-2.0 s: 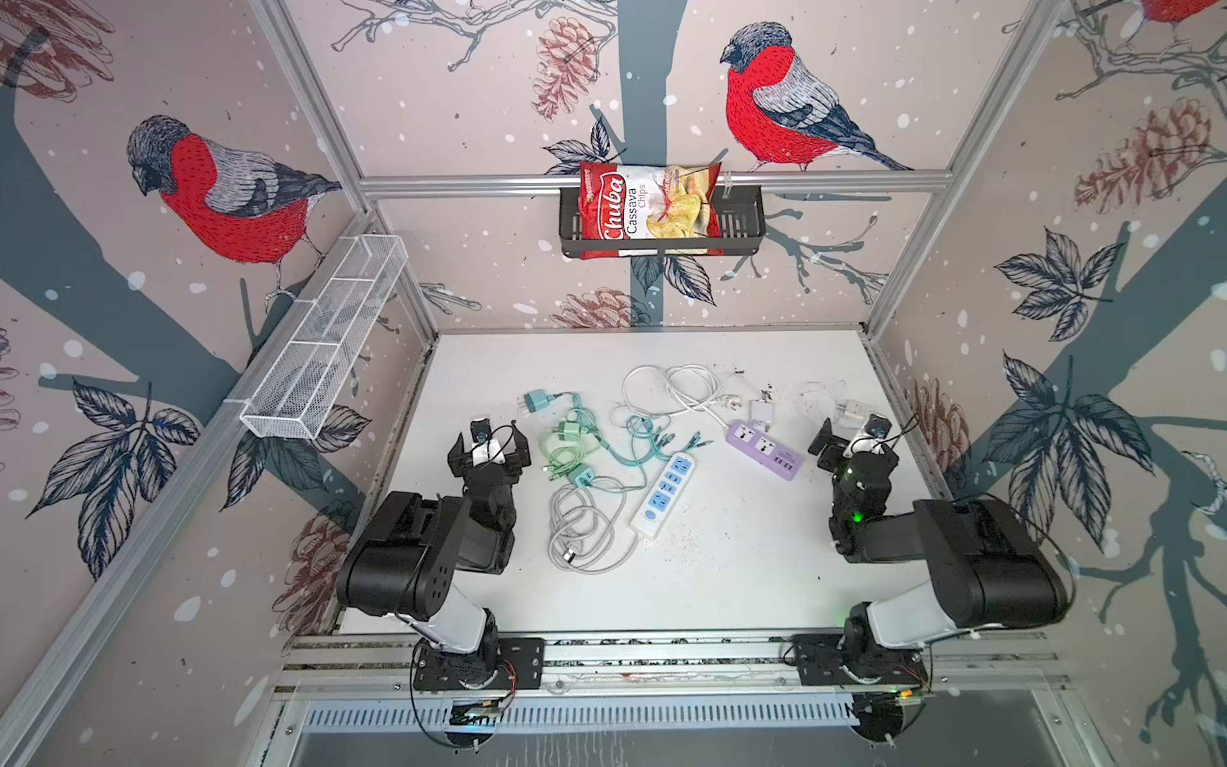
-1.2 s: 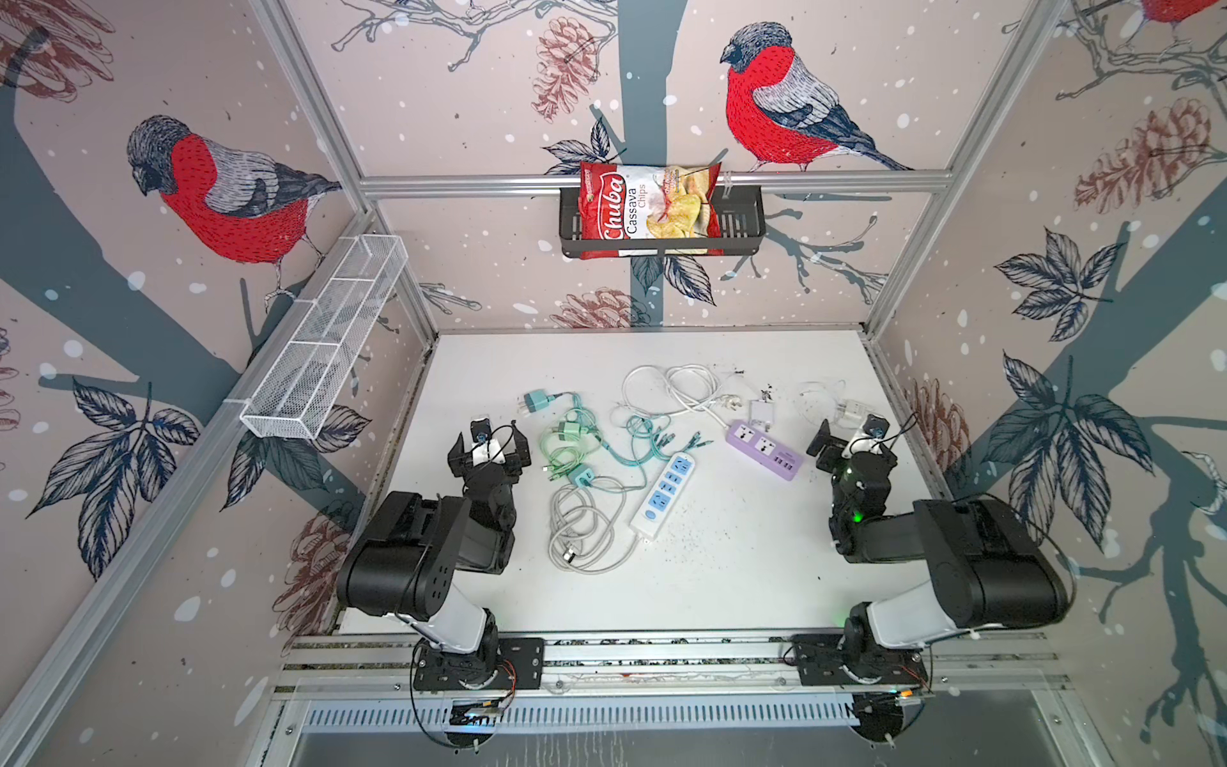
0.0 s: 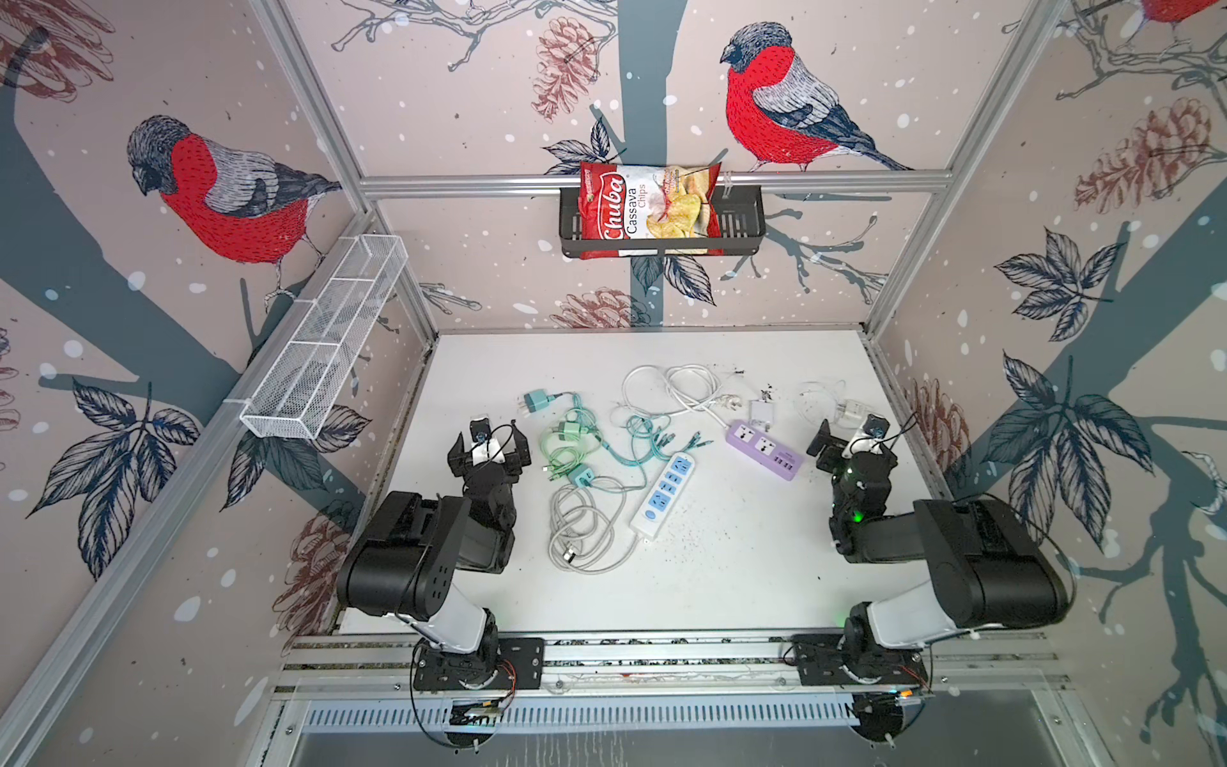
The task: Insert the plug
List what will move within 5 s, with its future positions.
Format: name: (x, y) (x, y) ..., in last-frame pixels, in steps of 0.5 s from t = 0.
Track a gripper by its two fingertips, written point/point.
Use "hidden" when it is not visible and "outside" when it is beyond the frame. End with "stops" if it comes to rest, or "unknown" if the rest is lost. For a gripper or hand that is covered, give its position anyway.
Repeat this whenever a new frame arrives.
white and blue power strip: (663, 493) (663, 493) (663, 493) (663, 493) (663, 493) (663, 493) (669, 500) (686, 520) (690, 541) (692, 546) (692, 551)
robot's left gripper: (463, 436)/(510, 425) (463, 419)/(512, 409) (478, 405)/(525, 389) (514, 441)/(557, 427) (598, 457)/(643, 465) (660, 470)/(698, 493) (664, 480)/(698, 506) (700, 497)/(725, 522) (690, 519)/(712, 547) (693, 527)/(714, 556) (692, 537)/(704, 561)
robot's right gripper: (825, 423)/(873, 439) (829, 401)/(877, 418) (797, 375)/(843, 391) (756, 400)/(800, 416) (748, 418)/(791, 434) (781, 423)/(823, 445) (791, 430)/(833, 453) (799, 441)/(842, 465) (797, 450)/(839, 473) stops

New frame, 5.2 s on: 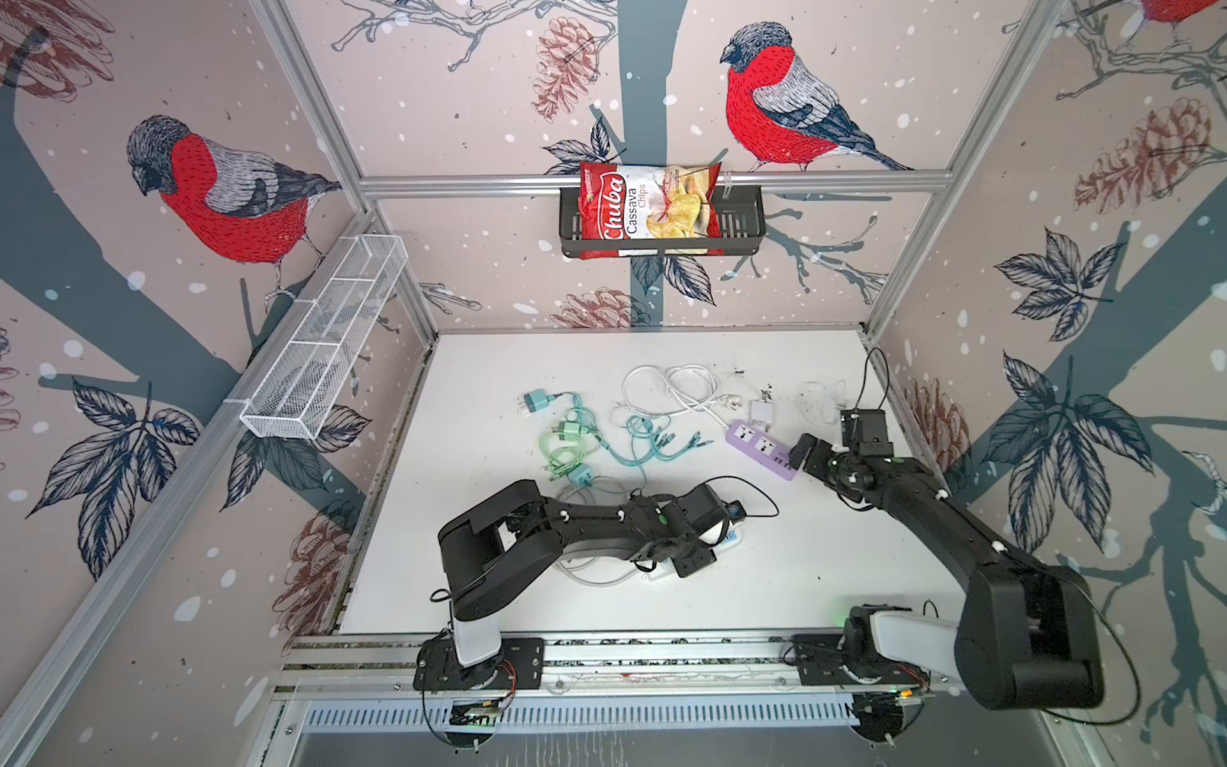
white and blue power strip: (692, 552) (659, 522) (643, 504) stops
robot's left gripper: (688, 537)/(700, 561) (660, 515)/(674, 537) (634, 488)/(649, 508) (630, 481)/(651, 506) (619, 466)/(648, 493) (545, 453)/(584, 456) (548, 468)/(581, 461) (560, 473)/(589, 464) (566, 474)/(594, 466) stops
robot's right gripper: (791, 453)/(832, 477) (786, 446)/(828, 468) (783, 443)/(825, 464) (782, 444)/(824, 465) (778, 437)/(819, 457) (764, 430)/(805, 447) (755, 429)/(797, 444) (731, 434)/(774, 445) (728, 439)/(771, 448) (672, 444)/(711, 448) (637, 463)/(678, 468)

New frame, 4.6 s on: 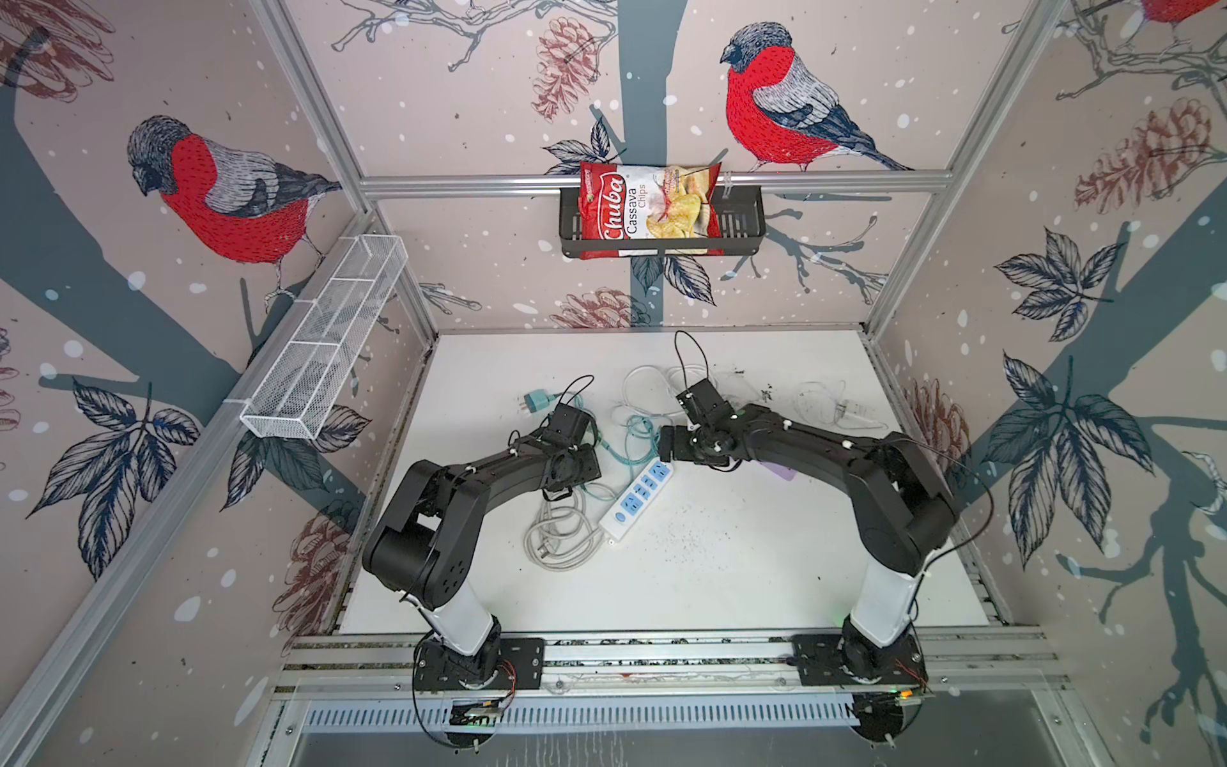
white and blue power strip: (637, 497) (641, 503) (651, 521) (660, 538) stops
robot's left gripper: (571, 476)/(595, 468) (574, 476)/(595, 470) (580, 473)/(598, 468) (588, 473)/(605, 469) (604, 475)/(621, 472) (639, 470)/(657, 467) (676, 482)/(691, 472) (688, 486)/(703, 468) (683, 476)/(703, 458) (633, 453)/(665, 444) (605, 463)/(639, 457)
robot's right gripper: (659, 449)/(700, 453) (640, 467)/(680, 472) (679, 489)/(717, 500) (682, 497)/(725, 511) (674, 511)/(720, 522) (705, 473)/(749, 487) (731, 465)/(772, 483) (731, 466)/(772, 483) (736, 474)/(774, 489) (707, 492)/(740, 493) (695, 496)/(727, 492)

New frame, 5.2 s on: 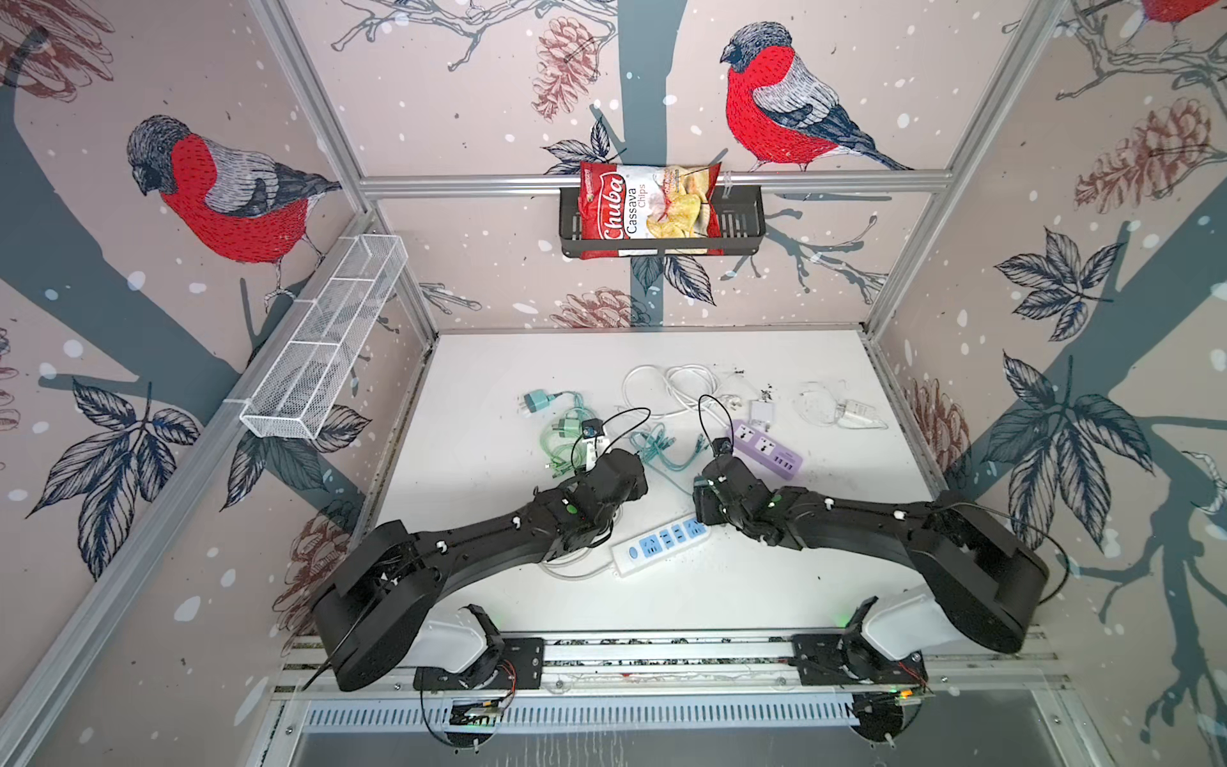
teal plug with cable: (702, 499) (704, 496) (707, 475) (711, 469) (708, 478) (707, 481) (707, 481) (705, 478) (698, 469) (688, 458) (698, 445)
robot's left gripper: (603, 465)/(637, 459) (606, 466)/(639, 460) (614, 456)/(648, 457) (633, 455)/(663, 480) (669, 460)/(686, 493) (689, 457)/(699, 487) (699, 473)/(701, 483) (700, 470)/(704, 482) (706, 453)/(712, 465) (695, 452)/(702, 463) (694, 437)/(702, 448)
robot's right gripper: (694, 497)/(724, 492) (697, 493)/(720, 490) (696, 482)/(713, 479) (707, 478)/(722, 477) (696, 483)/(711, 482) (693, 492)/(707, 489) (694, 492)/(708, 488) (692, 492)/(713, 486) (710, 458)/(742, 459) (738, 445)/(764, 444) (707, 480)/(721, 473)

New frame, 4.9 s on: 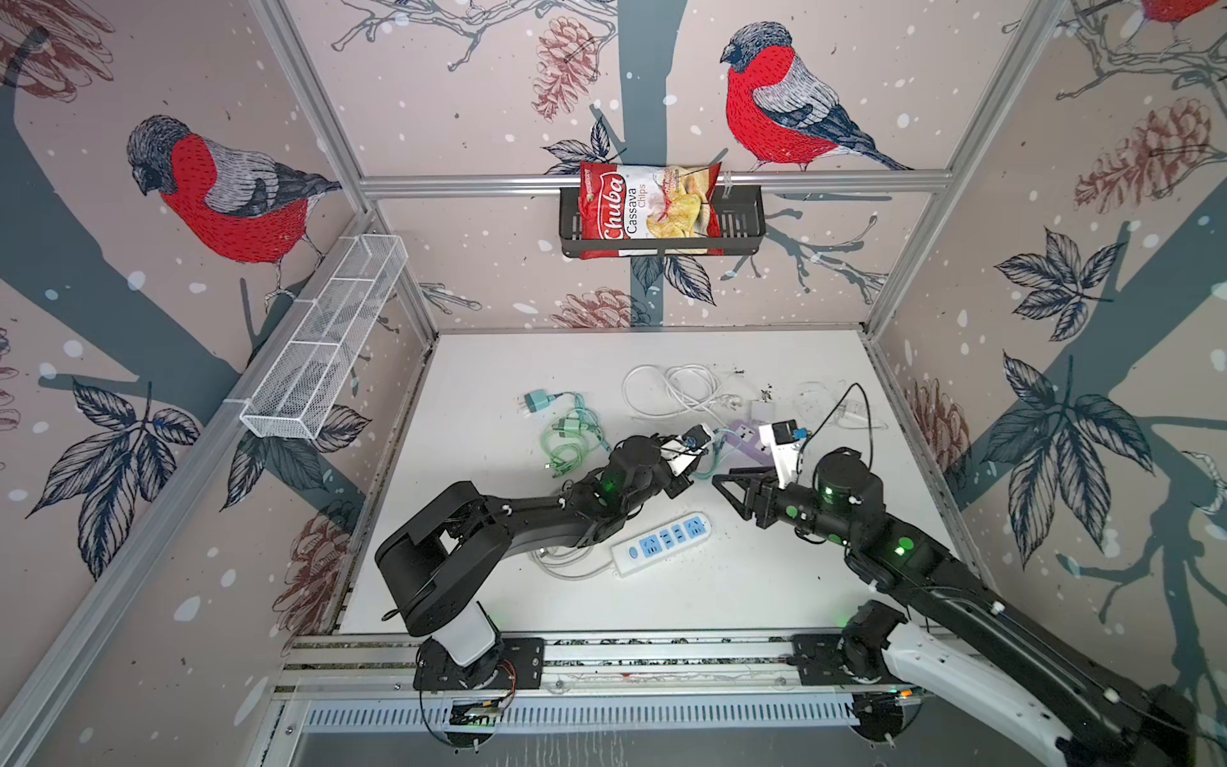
teal plug with cable: (698, 445) (702, 449) (704, 451) (706, 453) (705, 453) (703, 453) (704, 449) (711, 437) (703, 469) (694, 505) (697, 513)
robot's left gripper: (695, 437)/(703, 448) (692, 440)/(701, 450) (691, 439)/(700, 450) (691, 439)/(700, 450) (690, 440)/(699, 451) (689, 442)/(698, 452) (687, 439)/(705, 462) (653, 427)/(681, 455) (611, 446)/(644, 467) (601, 462)/(633, 481) (602, 463)/(635, 482)
robot's right gripper: (714, 479)/(729, 473) (702, 454)/(719, 449) (698, 449)/(716, 444) (691, 445)/(709, 441) (687, 447)/(703, 442) (687, 447)/(699, 443) (687, 447)/(698, 442) (705, 436)/(719, 434) (691, 473)/(704, 468) (689, 507)/(703, 501) (697, 519)/(714, 514)

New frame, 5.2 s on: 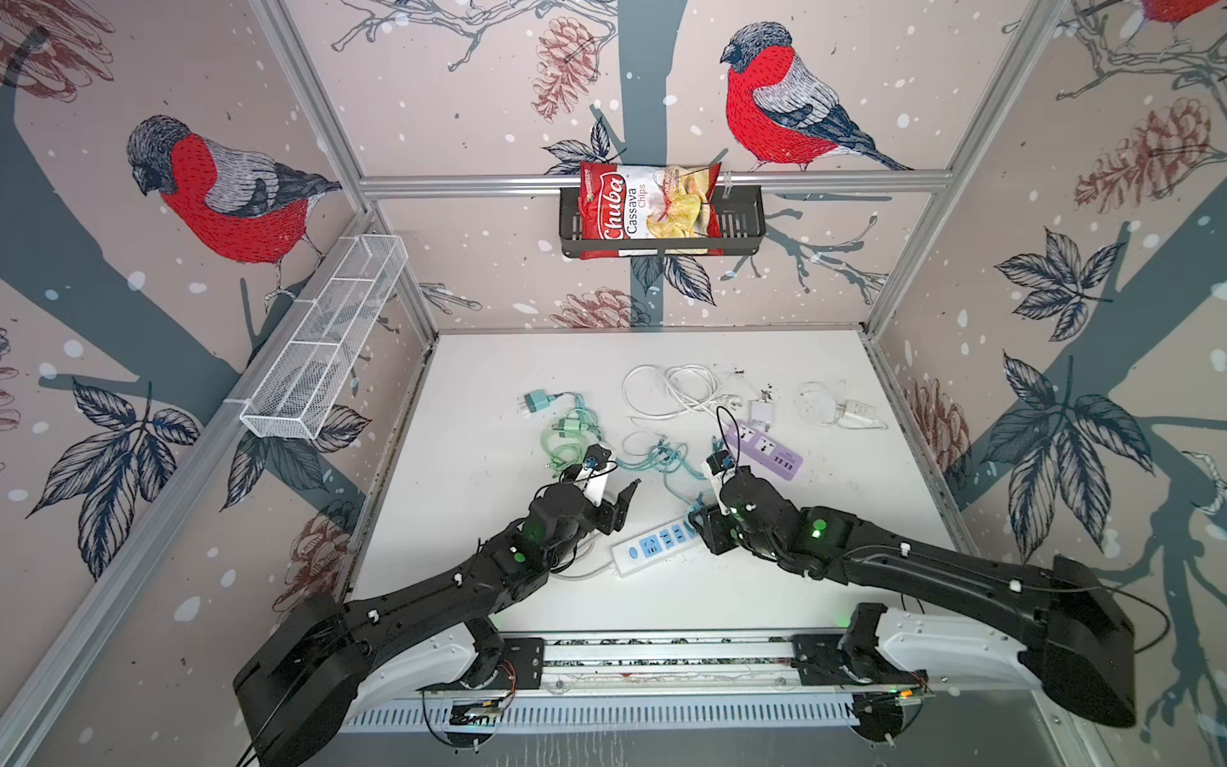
white and blue power strip: (661, 543) (661, 543) (657, 549) (650, 558) (640, 562) (611, 543) (578, 514) (567, 507) stops
teal plug with cable: (698, 516) (698, 517) (694, 525) (689, 535) (681, 540) (644, 523) (609, 495) (599, 485) stops
robot's left gripper: (602, 463)/(635, 482) (602, 462)/(635, 480) (604, 459)/(637, 478) (584, 442)/(621, 456) (568, 439)/(608, 450) (528, 429)/(571, 429) (503, 408)/(543, 399) (511, 388)/(543, 380) (510, 394)/(541, 388) (524, 406)/(550, 402) (548, 398)/(571, 394)
robot's right gripper: (691, 517)/(707, 511) (692, 519)/(709, 512) (690, 523)/(707, 516) (680, 534)/(698, 527) (680, 548)/(698, 540) (646, 537)/(665, 530) (602, 496)/(620, 489) (591, 492)/(608, 484) (598, 521)/(626, 503) (605, 519)/(635, 500) (610, 519)/(640, 500)

